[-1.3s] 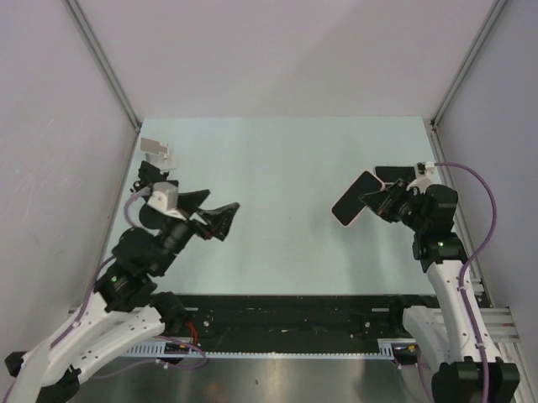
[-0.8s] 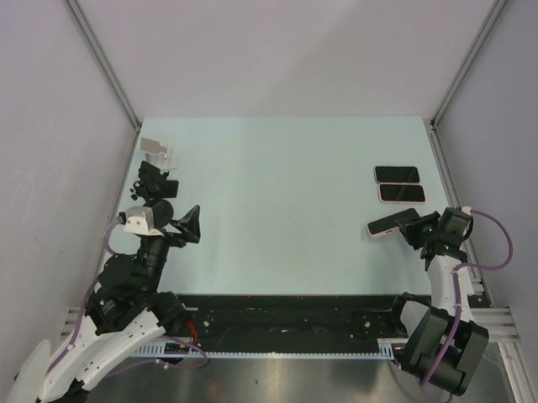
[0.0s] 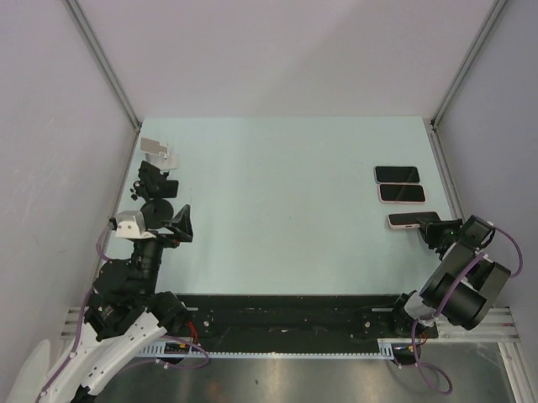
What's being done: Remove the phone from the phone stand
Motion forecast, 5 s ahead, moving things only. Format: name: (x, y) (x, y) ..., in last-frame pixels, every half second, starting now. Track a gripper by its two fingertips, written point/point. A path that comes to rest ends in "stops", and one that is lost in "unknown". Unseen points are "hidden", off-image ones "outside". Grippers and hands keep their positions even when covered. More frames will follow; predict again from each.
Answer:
large phone in pink case: (414, 220) (413, 221) (412, 223) (411, 219) (410, 214) (410, 213) stops
robot's left gripper: (153, 204)/(187, 204) (153, 204)/(187, 204) (154, 204)/(187, 204) (154, 204)/(188, 204) (154, 204)/(188, 204) (154, 204)/(188, 204) (154, 204)/(188, 204) (154, 204)/(187, 203) (136, 200)/(169, 198) (102, 201)/(134, 198) (117, 199)/(149, 195)
robot's right gripper: (419, 220)/(419, 222) (418, 220)/(418, 229) (418, 222)/(420, 237) (410, 215)/(412, 230) (416, 212)/(420, 227) (424, 213)/(429, 228) (417, 206)/(425, 220) (422, 190)/(437, 212) (434, 160)/(460, 178) (450, 191)/(490, 204) (446, 202)/(484, 217)

